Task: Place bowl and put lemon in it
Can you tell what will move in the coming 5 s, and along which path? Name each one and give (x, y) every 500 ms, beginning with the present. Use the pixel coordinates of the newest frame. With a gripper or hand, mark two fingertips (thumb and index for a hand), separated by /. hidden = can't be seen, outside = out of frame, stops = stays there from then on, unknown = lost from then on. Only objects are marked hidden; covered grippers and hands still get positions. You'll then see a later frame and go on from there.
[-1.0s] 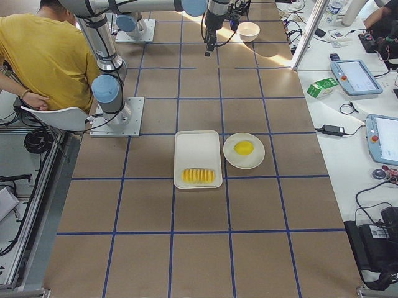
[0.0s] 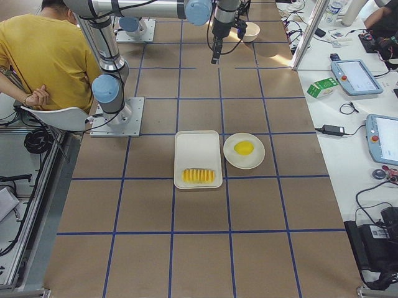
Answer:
yellow lemon: (244, 148) (244, 148) (244, 148) (244, 148) (242, 147) (241, 135) (239, 114) (237, 94) (234, 79) (233, 69) (232, 59)
white bowl: (248, 32) (248, 32) (248, 32) (248, 32) (248, 32) (247, 33) (245, 35) hidden hidden hidden (221, 60)
left gripper: (213, 64)/(215, 59) (236, 107)/(236, 101) (249, 147)/(249, 141) (247, 154)/(246, 146) (245, 153)/(245, 145) (243, 141)/(243, 133) (241, 120)/(241, 113) (238, 99)/(238, 92) (235, 85)/(235, 77) (234, 75)/(234, 67) (232, 65)/(232, 57)
right gripper: (246, 17)/(243, 16) (246, 21)/(244, 19) (244, 26)/(246, 23) (244, 30)/(246, 26) (245, 30)/(246, 27) (244, 31)/(245, 28) (242, 33)/(243, 30) (234, 42)/(235, 39) (230, 44)/(231, 42) (232, 39)/(233, 36) (233, 33)/(235, 31)
human hand: (44, 86)/(49, 95) (41, 86)/(47, 95) (46, 101)/(48, 107) outside outside outside outside outside outside outside outside

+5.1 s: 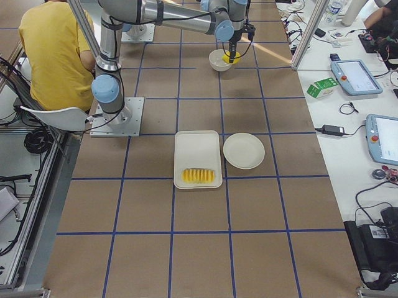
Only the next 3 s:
yellow lemon: (231, 57) (227, 56) (224, 58) (222, 60) stops
left gripper: (231, 63)/(231, 55) (226, 61)/(226, 54) (224, 62)/(224, 55) (223, 63)/(223, 57) (223, 61)/(223, 55) (223, 57)/(223, 52) (223, 56)/(223, 51)
right gripper: (234, 32)/(235, 30) (244, 18)/(242, 16) stops

